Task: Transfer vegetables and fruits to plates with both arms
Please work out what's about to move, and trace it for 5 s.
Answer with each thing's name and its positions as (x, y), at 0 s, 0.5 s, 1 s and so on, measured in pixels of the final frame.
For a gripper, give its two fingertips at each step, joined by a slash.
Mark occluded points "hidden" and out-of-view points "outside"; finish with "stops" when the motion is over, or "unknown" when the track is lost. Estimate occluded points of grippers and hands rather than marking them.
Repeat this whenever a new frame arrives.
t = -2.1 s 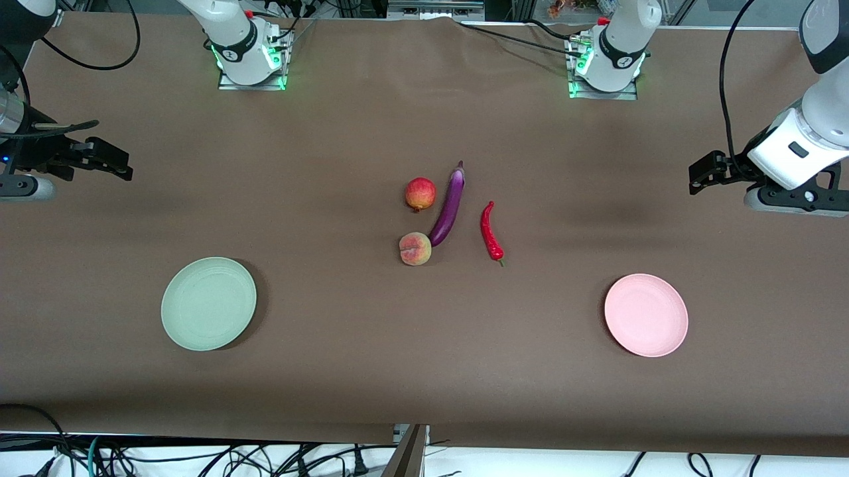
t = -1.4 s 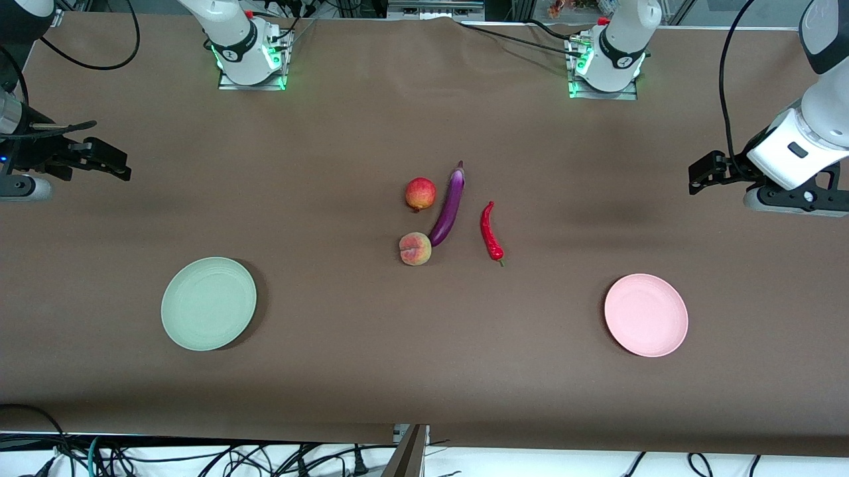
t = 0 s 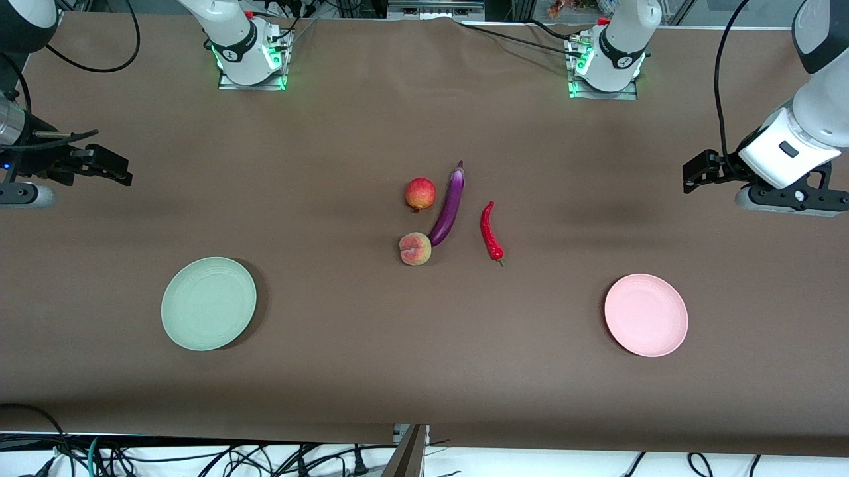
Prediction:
robot's left gripper: (686, 189)/(739, 193) (685, 187)/(737, 192) (623, 187)/(671, 194) (548, 227)/(589, 227) (478, 233)/(514, 229) (473, 245)/(507, 241) (480, 244)/(493, 242) (498, 247)/(507, 245) (578, 275)/(588, 276) (635, 298)/(645, 302) (623, 309)/(633, 313)
robot's right gripper: (74, 181)/(127, 182) (81, 196)/(133, 196) (95, 207)/(145, 207) (103, 211)/(151, 211) (138, 219)/(184, 219) (229, 229)/(270, 232) (302, 220)/(339, 229) (363, 201)/(397, 211) (398, 188)/(430, 199) (401, 186)/(432, 196) (405, 188)/(435, 198)

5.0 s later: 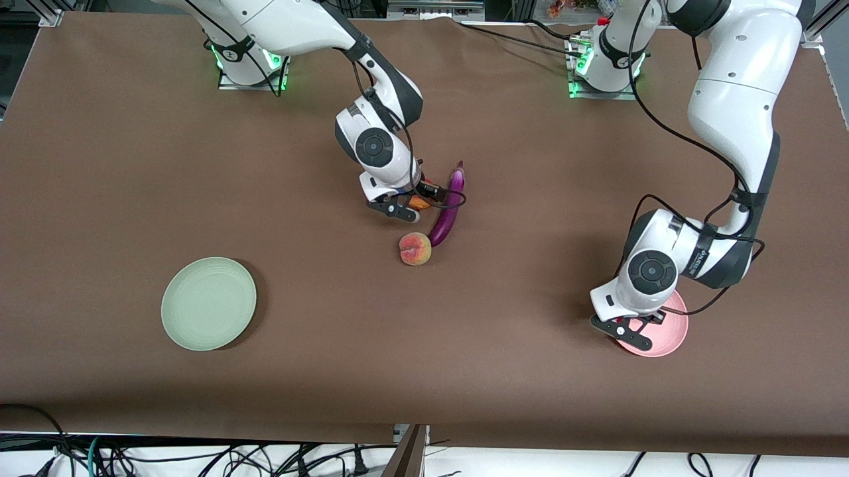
red pomegranate: (419, 196) (397, 211) (312, 243) (186, 286) (183, 301) stops
purple eggplant: (450, 205) (450, 205) (450, 205) (450, 205) (450, 205) (450, 206) (477, 219) (556, 246) (643, 278) (667, 300) (662, 306)
robot's left gripper: (623, 309)/(633, 313) (616, 305)/(644, 317) (596, 274)/(635, 289) (502, 233)/(540, 244) (433, 205)/(467, 214) (435, 208)/(460, 215) (464, 219)/(477, 221) (547, 248)/(562, 250) (650, 284)/(665, 289) (661, 302)/(676, 307) (655, 309)/(670, 314)
robot's right gripper: (405, 188)/(435, 199) (403, 197)/(429, 206) (282, 235)/(315, 238) (165, 288)/(197, 284) (168, 300)/(199, 295) (156, 306)/(194, 299) (226, 287)/(262, 290) (331, 261)/(366, 271) (386, 254)/(420, 263) (400, 252)/(434, 260) (413, 249)/(445, 256)

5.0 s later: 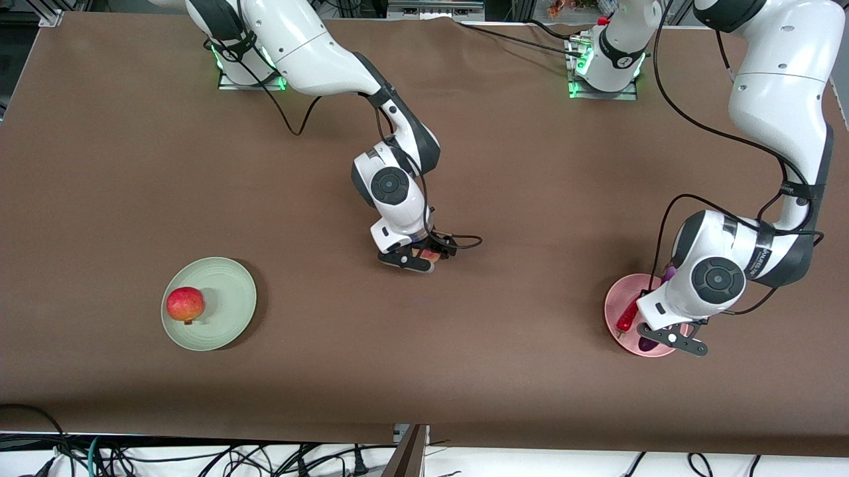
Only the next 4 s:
pink-yellow peach: (427, 250) (394, 267) (299, 292) (226, 291) stops
robot's left gripper: (656, 309)/(671, 314) (648, 309)/(682, 319) (656, 293)/(702, 305) (703, 242)/(760, 249) (722, 203)/(778, 205) (702, 182)/(756, 185) stops
robot's right gripper: (414, 248)/(446, 256) (396, 267)/(422, 272) (272, 295)/(303, 294) (204, 293)/(235, 292) (205, 298)/(240, 297) (171, 293)/(214, 292) (113, 245)/(161, 241) (65, 191)/(121, 183) (49, 167)/(104, 164)

